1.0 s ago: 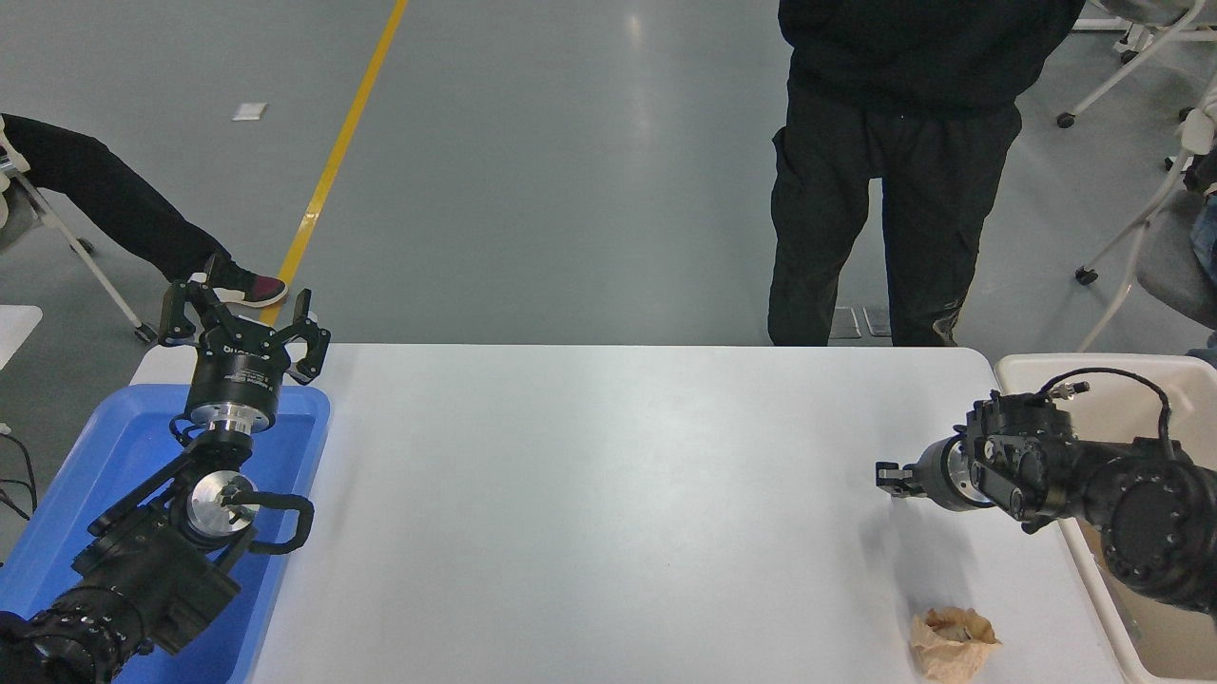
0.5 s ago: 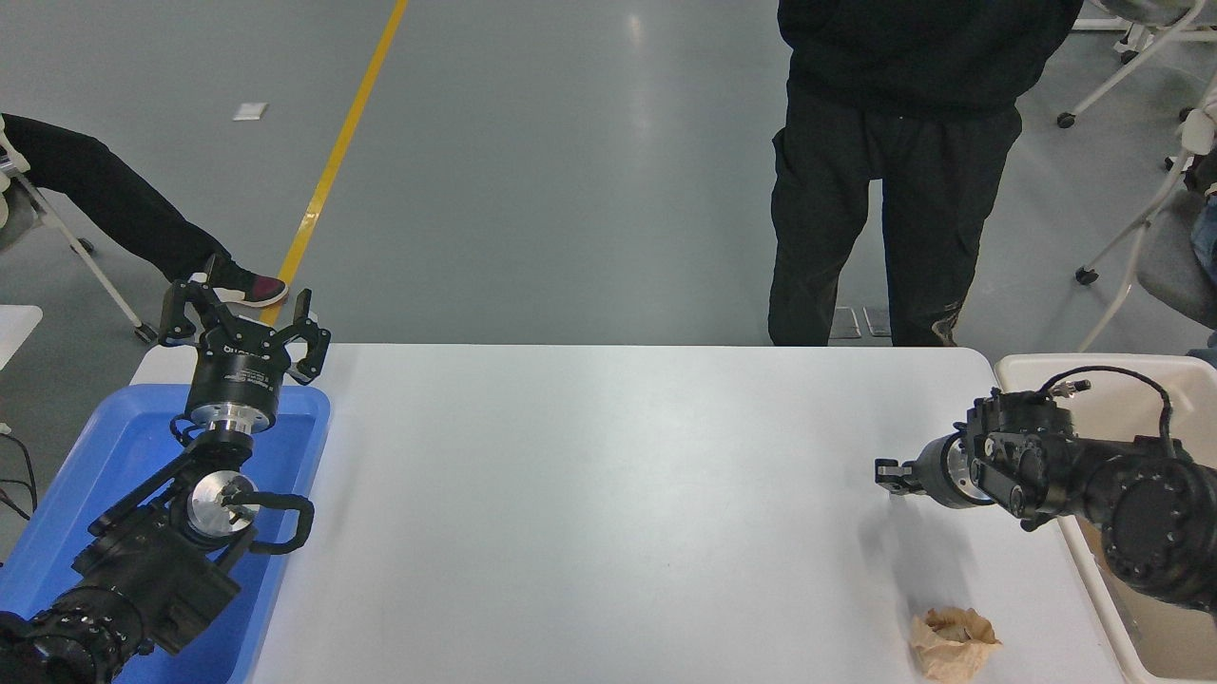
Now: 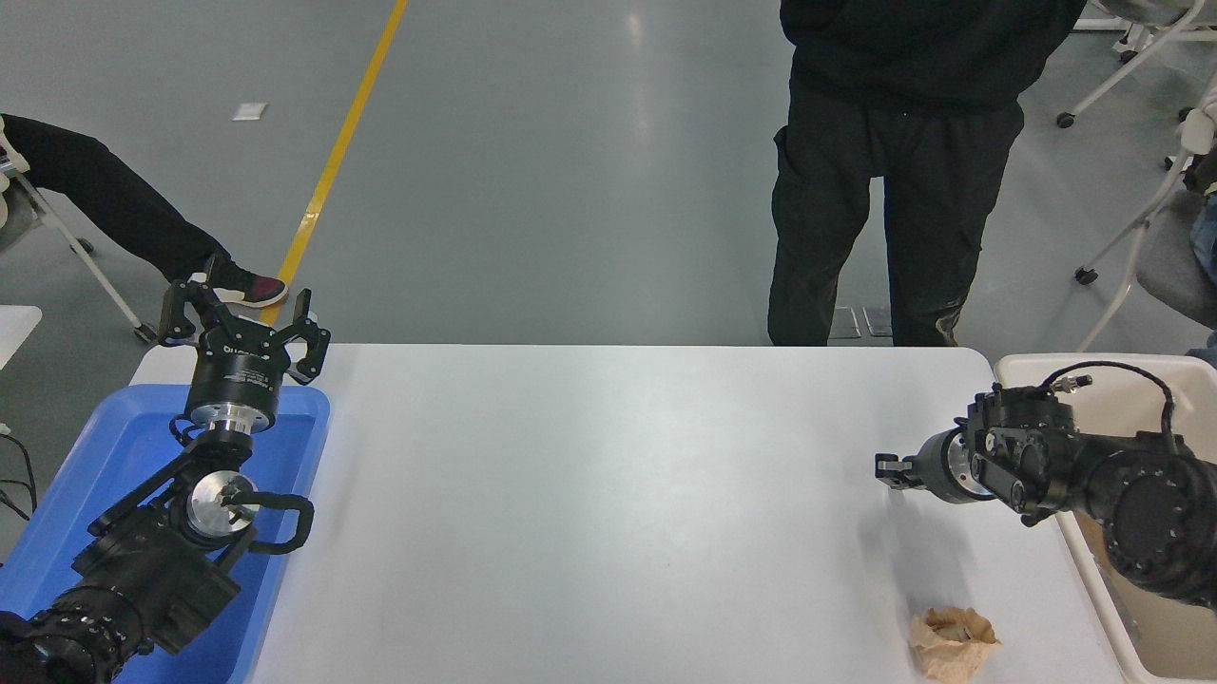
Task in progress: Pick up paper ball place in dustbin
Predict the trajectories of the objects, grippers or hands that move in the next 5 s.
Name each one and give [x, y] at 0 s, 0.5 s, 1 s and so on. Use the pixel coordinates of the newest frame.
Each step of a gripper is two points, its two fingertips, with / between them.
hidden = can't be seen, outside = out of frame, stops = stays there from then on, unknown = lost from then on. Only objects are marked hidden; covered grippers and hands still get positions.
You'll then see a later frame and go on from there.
robot's right gripper: [898, 476]/[898, 476] [899, 471]/[899, 471] [900, 437]/[929, 446] [885, 359]/[961, 392] [989, 360]/[1098, 379] [1069, 352]/[1201, 365] [1050, 465]/[1173, 484] [978, 548]/[1078, 570] [933, 619]/[1024, 642] [920, 628]/[1002, 651] [946, 652]/[967, 658]

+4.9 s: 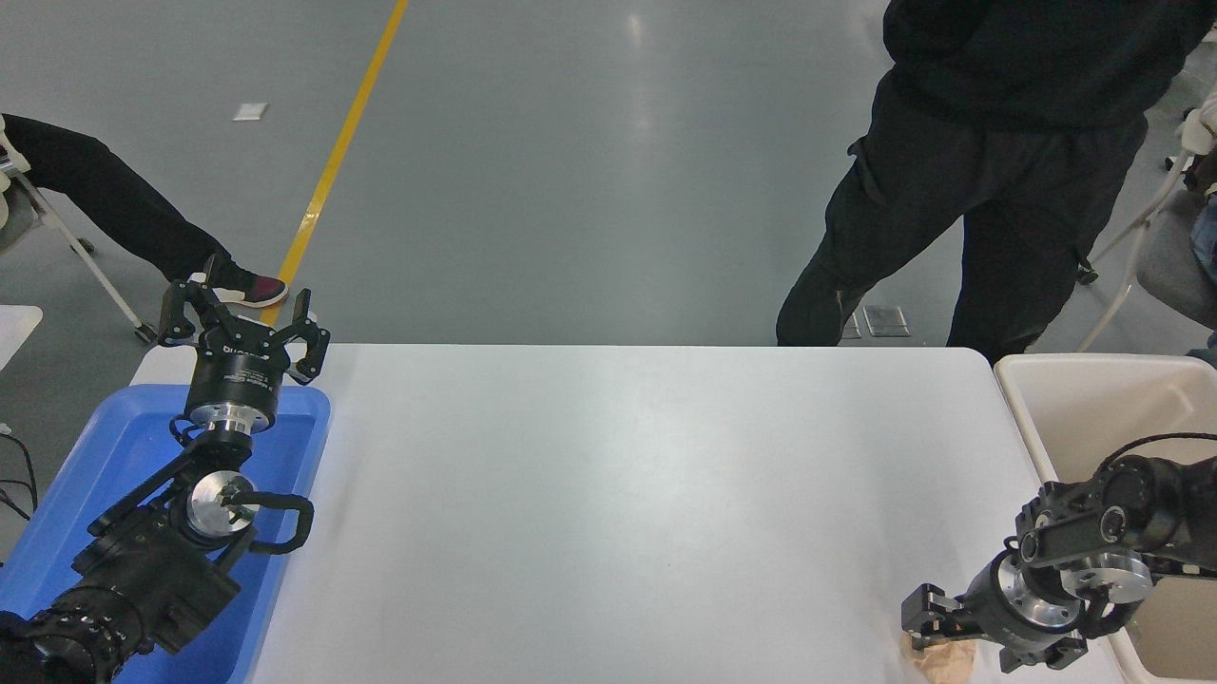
crumpled brown paper ball: [945, 652] [945, 654] [981, 597] [1021, 508] [1059, 384] [1125, 338] hidden hidden hidden hidden hidden
robot's right gripper: [932, 644]/[987, 659] [954, 651]/[954, 651] [974, 612]/[974, 612] [1029, 520]/[1029, 520] [1065, 384]/[1065, 384] [1122, 339]/[1122, 339] outside outside outside outside outside

